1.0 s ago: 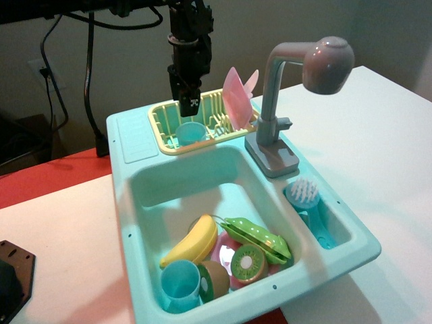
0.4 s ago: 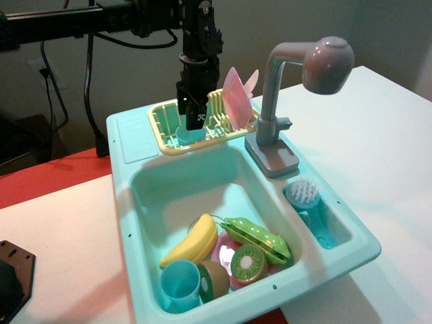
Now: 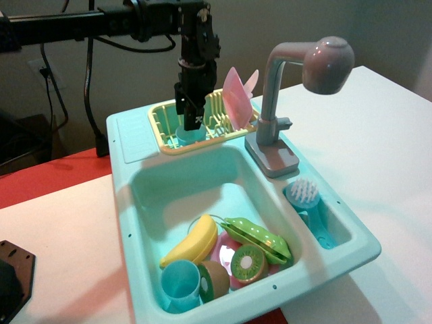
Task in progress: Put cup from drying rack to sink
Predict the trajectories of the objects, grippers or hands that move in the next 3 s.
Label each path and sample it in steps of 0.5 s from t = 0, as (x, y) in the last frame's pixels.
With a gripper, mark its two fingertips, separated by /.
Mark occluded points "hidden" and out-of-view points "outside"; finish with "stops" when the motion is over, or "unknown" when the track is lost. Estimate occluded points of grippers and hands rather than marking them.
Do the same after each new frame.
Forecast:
translucent blue cup with handle: (190, 136) (190, 136) (188, 136) (186, 127) (183, 84) (204, 123) (200, 173)
black robot gripper: (192, 130)/(180, 114) (188, 139)/(177, 124) (186, 142)/(181, 136) (184, 129)/(181, 126) (182, 80)/(179, 77) (204, 120)/(201, 116) (203, 173)/(200, 167)

